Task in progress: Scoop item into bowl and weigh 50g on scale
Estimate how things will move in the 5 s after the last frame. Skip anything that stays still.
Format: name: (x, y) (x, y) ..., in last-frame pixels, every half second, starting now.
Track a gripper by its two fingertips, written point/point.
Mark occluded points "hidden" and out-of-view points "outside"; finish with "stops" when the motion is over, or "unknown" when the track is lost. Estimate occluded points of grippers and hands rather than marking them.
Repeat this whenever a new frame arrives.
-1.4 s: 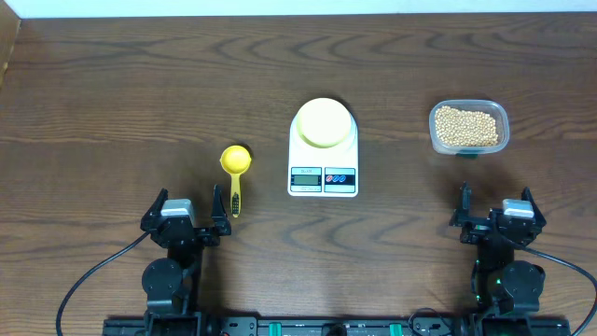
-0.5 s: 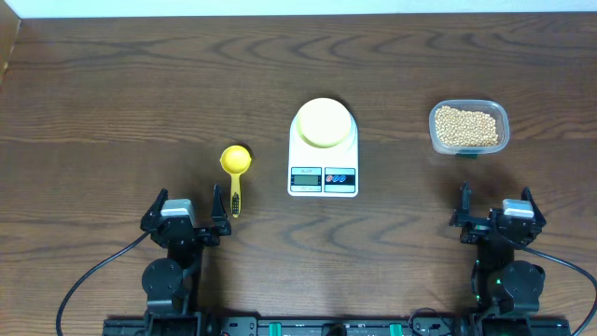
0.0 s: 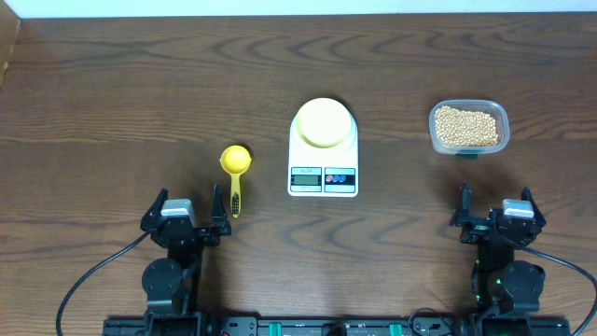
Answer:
robot's left gripper: (168, 190)/(217, 188) (168, 190)/(217, 188) (168, 190)/(217, 188) (168, 190)/(217, 188) (168, 190)/(217, 188) (169, 190)/(217, 188) (181, 187)/(228, 190) (172, 185)/(224, 191) (187, 193)/(235, 195) (199, 199)/(243, 194) (193, 212)/(236, 197)

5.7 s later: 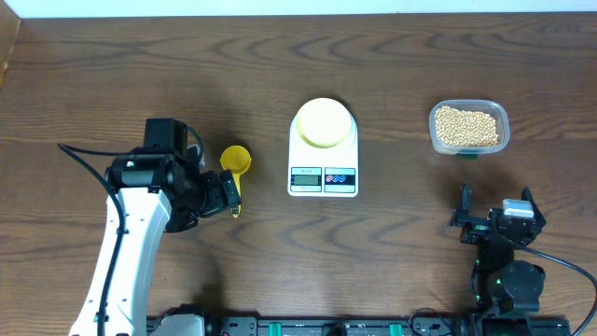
robot's left gripper: (195, 214)/(238, 198) (195, 214)/(238, 197) (195, 214)/(238, 197) (195, 212)/(238, 195) (195, 215)/(238, 199) (195, 218)/(238, 201) (199, 224)/(240, 207) (196, 212)/(237, 196) (199, 206)/(240, 193) (211, 202)/(248, 192) (224, 191)/(255, 185)

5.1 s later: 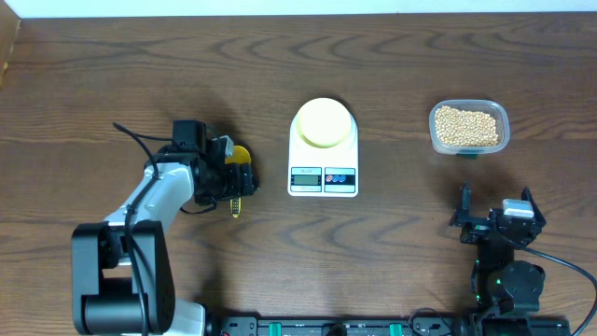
yellow measuring scoop: (236, 174) (240, 172) (240, 171) (239, 169) (238, 167) (248, 176) (269, 176) (286, 161) (303, 166) (313, 168) (313, 167)
robot's left gripper: (226, 191)/(256, 185) (244, 187)/(255, 184) (245, 183)/(262, 179) (251, 186)/(252, 185) (252, 179)/(253, 179) (256, 194)/(257, 193) (290, 209)/(291, 209) (297, 178)/(299, 178) (304, 179)/(305, 180) (327, 193)/(328, 194) (327, 193)/(328, 194)

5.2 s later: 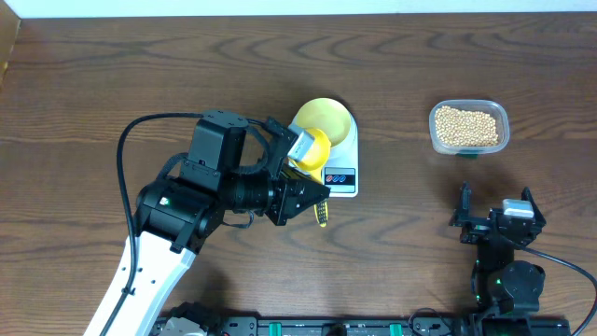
yellow measuring scoop: (313, 166) (299, 157) (303, 148) (312, 139) (326, 138) (312, 147) (298, 147) (257, 148) (264, 149) stops
robot's left gripper: (327, 192)/(328, 193) (318, 178)/(319, 178) (313, 171)/(314, 170) (332, 160)/(333, 160) (347, 160)/(348, 160) (330, 170)/(331, 170) (314, 166)/(316, 166) (280, 161)/(281, 161) (288, 165)/(289, 165) stops

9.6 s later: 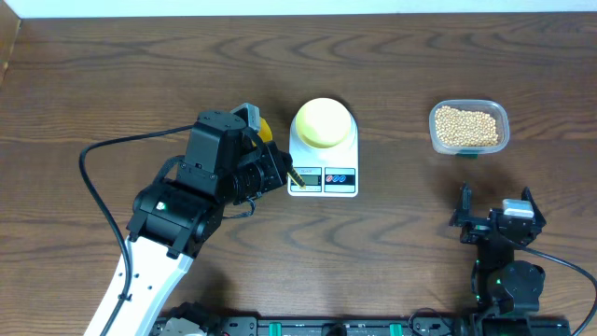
yellow measuring scoop: (264, 145) (264, 145) (259, 143) (255, 142) (250, 141) (251, 141) (258, 141) (267, 132) (280, 110) (309, 90) (332, 89)
robot's left gripper: (289, 159)/(290, 158) (289, 159)/(290, 158) (289, 159)/(290, 158) (289, 159)/(290, 158) (274, 151)/(276, 151) (276, 154)/(277, 154) (285, 157)/(286, 157) (287, 150)/(288, 150) (305, 129)/(306, 129) (340, 108)/(341, 109) (364, 109)/(365, 109)
robot's right gripper: (466, 184)/(522, 190) (466, 184)/(522, 190) (466, 184)/(522, 190) (466, 184)/(522, 190) (466, 184)/(522, 190) (466, 184)/(522, 190) (440, 190)/(493, 183) (440, 192)/(489, 171) (429, 183)/(476, 162) (406, 183)/(429, 159) (411, 186)/(416, 162)

